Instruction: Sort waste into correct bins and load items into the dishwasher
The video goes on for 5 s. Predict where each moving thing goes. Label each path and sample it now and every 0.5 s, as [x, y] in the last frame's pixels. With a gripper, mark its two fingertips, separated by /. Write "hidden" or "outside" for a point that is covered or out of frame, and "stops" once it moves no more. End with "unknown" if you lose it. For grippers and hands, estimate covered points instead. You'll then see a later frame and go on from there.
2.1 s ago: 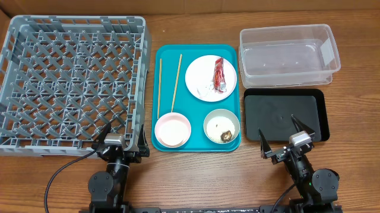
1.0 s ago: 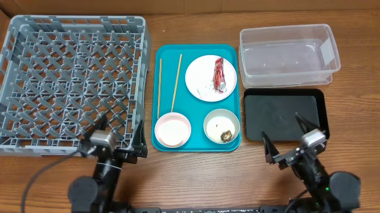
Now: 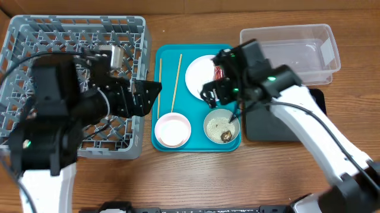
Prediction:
red wrapper: [220, 75] hidden hidden hidden hidden hidden hidden [219, 74] [220, 66] [242, 53] [270, 51]
robot's left gripper: [129, 85]/[159, 87] [107, 100]/[147, 118] [107, 106]/[146, 121] stops
robot's right gripper: [203, 95]/[228, 85] [202, 87]/[222, 82] [200, 90]/[225, 84] [200, 91]/[224, 85] [200, 91]/[224, 85] [204, 89]/[224, 84] [209, 88]/[224, 85] [219, 89]/[220, 89] [221, 84]/[221, 84] [234, 72]/[234, 72] [252, 66]/[270, 70]

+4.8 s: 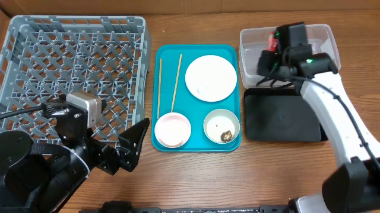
red wrapper: [273, 46] [267, 59] [265, 64] [265, 64] [265, 64] [265, 64] [264, 64] [263, 63] stops
crumpled white napkin: [205, 88] [205, 88] hidden hidden hidden hidden hidden hidden [254, 56] stops
robot's right gripper: [264, 66]/[264, 66] [225, 73]/[244, 72] [196, 90]/[219, 82] [203, 89]/[215, 85] [201, 90]/[215, 86] [212, 90]/[216, 89] [251, 48]/[262, 49] [234, 73]/[253, 72] [194, 124]/[211, 116] [183, 130]/[195, 127] [192, 132]/[192, 132]

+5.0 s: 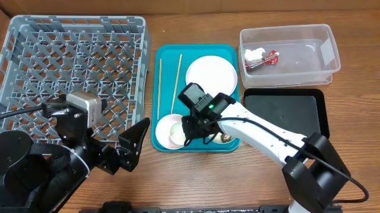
white cup: [179, 134] [189, 103] [195, 97] [187, 96] [141, 96] [99, 109] [80, 129] stops
robot's left gripper: [107, 105]/[146, 121] [144, 93]/[169, 101] [172, 89]/[180, 96] [189, 99]/[192, 107] [169, 93]/[180, 98] [63, 124]/[83, 106] [53, 124]/[68, 108] [75, 109]/[90, 98] [78, 106]/[79, 106] [64, 111]/[64, 111] [72, 119]/[72, 119]
robot's right gripper: [192, 132]/[192, 132] [205, 97]/[205, 97] [204, 92]/[204, 92] [204, 90]/[204, 90] [203, 90]/[208, 84] [205, 101]/[225, 97] [207, 101]/[227, 97] [207, 102]/[228, 98] [204, 108]/[222, 105] stops

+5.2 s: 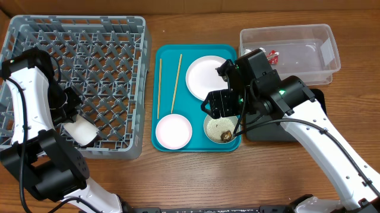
white cup: [81, 130] [82, 131] [84, 134] [85, 134] [85, 134] [85, 135] [85, 135] [85, 135] [85, 135] [86, 134] [88, 129]
robot's left gripper: [75, 122]/[75, 122] [72, 117]/[72, 117] [77, 128]/[77, 128] [76, 129]/[76, 129] [60, 127]/[60, 127] [72, 124]/[73, 123] [86, 125]/[86, 125] [55, 139]/[58, 134] [63, 141]/[65, 138] [68, 142]/[68, 142] [76, 130]/[76, 130]

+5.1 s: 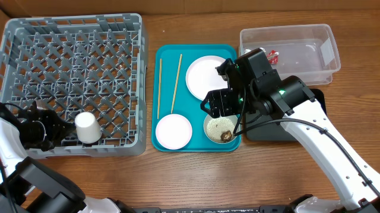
white cup: [88, 128] [86, 131] [83, 135] [83, 135] hidden hidden hidden hidden hidden hidden hidden
grey bowl: [221, 126] [221, 126] [221, 126] [222, 126] [224, 127] [232, 122] [248, 110] [263, 106] [269, 102] [271, 99] [267, 99]
white rice: [220, 129] [220, 129] [220, 129] [221, 129] [223, 129] [231, 125] [249, 113] [268, 117] [276, 121] stops
brown food scrap: [226, 136] [226, 136] [226, 136] [227, 136] [228, 136] [235, 130] [251, 117] [272, 120] [284, 130] [285, 134] [285, 134]
robot's left gripper: [76, 126]/[76, 126] [69, 116]/[71, 114] [108, 104]/[129, 102] [112, 98]/[144, 104] [106, 109]/[141, 119] stops
robot's right gripper: [203, 107]/[221, 104] [202, 107]/[221, 104] [208, 105]/[226, 103] [203, 125]/[214, 124] [204, 127]/[208, 127] [206, 122]/[206, 122] [233, 103]/[233, 103] [260, 99]/[260, 99] [274, 96]/[274, 96] [276, 92]/[276, 92] [273, 92]/[273, 92]

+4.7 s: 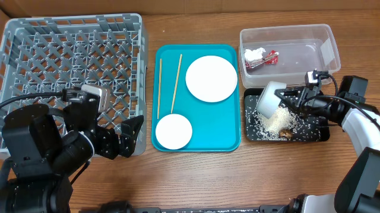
grey bowl: [271, 99] [265, 99] [241, 108] [220, 120] [217, 122] [219, 118] [221, 122] stops
wooden chopstick: [176, 83] [176, 83] [176, 83] [176, 83] [176, 83] [176, 83] [176, 83] [162, 73] [143, 59] [115, 67] [113, 76]
robot's left gripper: [106, 109]/[141, 119] [106, 111]/[141, 120] [106, 111]/[142, 121] [106, 111]/[142, 121] [112, 106]/[140, 110] [149, 91]/[171, 93] [170, 93]/[178, 94] [173, 94]/[173, 94] [148, 67]/[149, 67] [108, 79]/[108, 79] [112, 88]/[113, 88]
robot's right gripper: [274, 93]/[274, 93] [270, 93]/[270, 93] [241, 98]/[241, 98] [208, 127]/[208, 127] [196, 110]/[212, 105] [231, 86]/[257, 88] [232, 91]/[257, 94] stops

